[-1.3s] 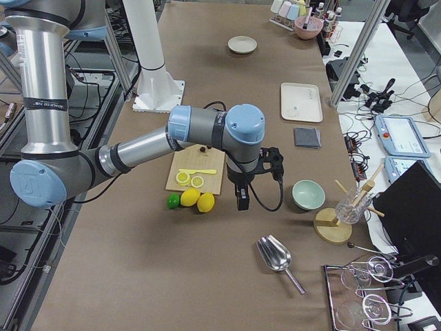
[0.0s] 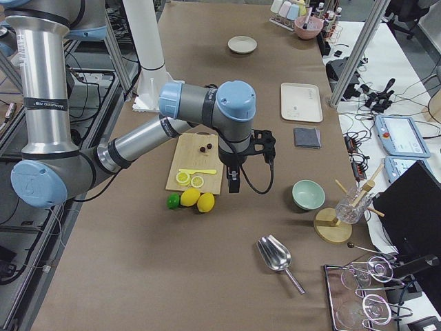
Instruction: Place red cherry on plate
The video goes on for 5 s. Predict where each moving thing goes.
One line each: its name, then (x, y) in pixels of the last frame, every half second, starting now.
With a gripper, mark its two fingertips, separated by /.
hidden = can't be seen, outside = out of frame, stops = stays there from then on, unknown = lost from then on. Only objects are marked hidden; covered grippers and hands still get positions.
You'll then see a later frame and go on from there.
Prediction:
robot's left gripper: outside (240, 2)/(239, 4) (237, 18)/(235, 19) (240, 32)/(239, 34) (241, 35)/(240, 37) (241, 37)/(239, 39) (241, 39)/(240, 40) (240, 43)/(240, 43) (238, 46)/(238, 46) (241, 39)/(241, 39) (246, 28)/(246, 28)

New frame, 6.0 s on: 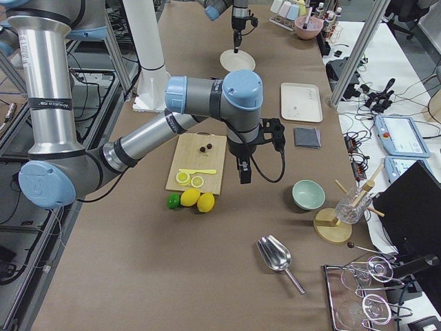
round cream plate: (238, 61) hidden hidden hidden (234, 97) stops
robot's left gripper: (233, 55)/(233, 55) (229, 69)/(229, 69) (229, 82)/(229, 82) (229, 86)/(230, 86) (229, 84)/(230, 87) (231, 73)/(233, 77) (242, 46)/(243, 48) (243, 25)/(245, 27) (249, 14)/(251, 16) (253, 10)/(255, 12) (251, 8)/(252, 9)
robot's right gripper: (240, 156)/(244, 181) (237, 158)/(241, 183) (234, 161)/(236, 187) (229, 164)/(231, 190) (226, 165)/(228, 191) (226, 166)/(228, 192) (227, 163)/(228, 189) (223, 159)/(225, 186) (225, 157)/(226, 182) (234, 147)/(237, 171) (240, 130)/(244, 152)

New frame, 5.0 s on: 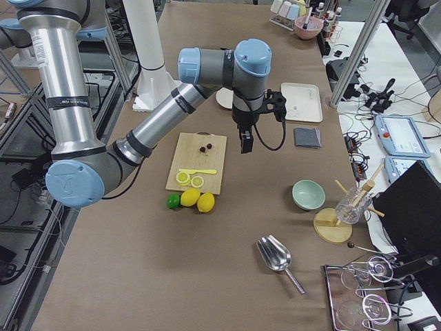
robot's right gripper: (240, 130)/(244, 152) (242, 124)/(245, 144) (229, 107)/(231, 126) (215, 99)/(218, 116) (222, 110)/(224, 126) (218, 128)/(221, 142) (209, 133)/(211, 146) (202, 139)/(205, 151) (202, 139)/(204, 150) (202, 138)/(205, 149) (202, 142)/(205, 153)

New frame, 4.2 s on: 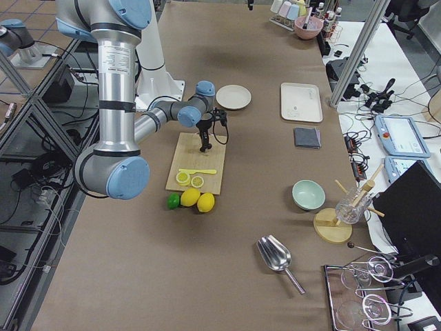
pair of dark red cherries: (205, 148) (205, 148) (205, 148) (205, 146) (205, 143) (213, 126) (222, 106) (228, 90) (230, 80) (231, 72) (232, 83)
robot's right gripper: (202, 138)/(204, 149) (202, 140)/(205, 151) (202, 144)/(204, 154) (202, 150)/(203, 153) (202, 144)/(203, 147) (210, 121)/(210, 124) (223, 99)/(224, 101) (223, 87)/(223, 89) (221, 72)/(221, 73) (228, 71)/(228, 73) (234, 82)/(234, 84)

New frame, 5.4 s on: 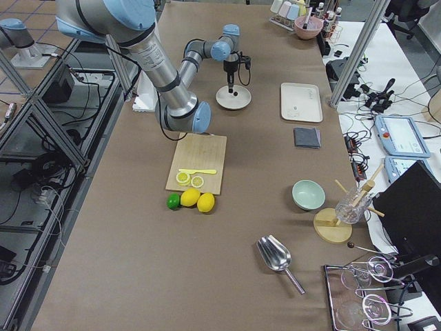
robot's left gripper: (244, 6)/(244, 8) (243, 5)/(243, 8) (243, 5)/(243, 8) (242, 8)/(243, 10) (243, 13)/(243, 16) (240, 13)/(238, 15) (231, 10)/(228, 11) (231, 10)/(228, 11) (237, 10)/(234, 12) (241, 14)/(238, 15) (248, 8)/(247, 7)
robot's right gripper: (230, 91)/(230, 93) (229, 91)/(229, 97) (230, 86)/(230, 95) (237, 97)/(238, 110) (234, 124)/(237, 139) (225, 151)/(231, 170) (217, 168)/(225, 190) (224, 188)/(233, 213) (249, 195)/(262, 221) (244, 195)/(257, 221) (243, 195)/(255, 221)

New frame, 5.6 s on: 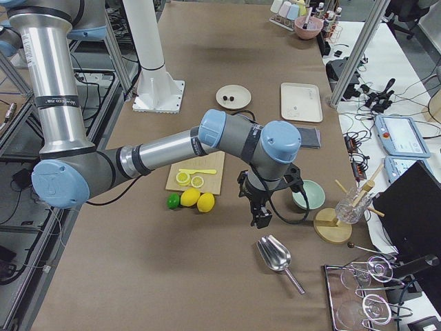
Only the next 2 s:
robot's left gripper: (247, 0)/(245, 2) outside outside stops

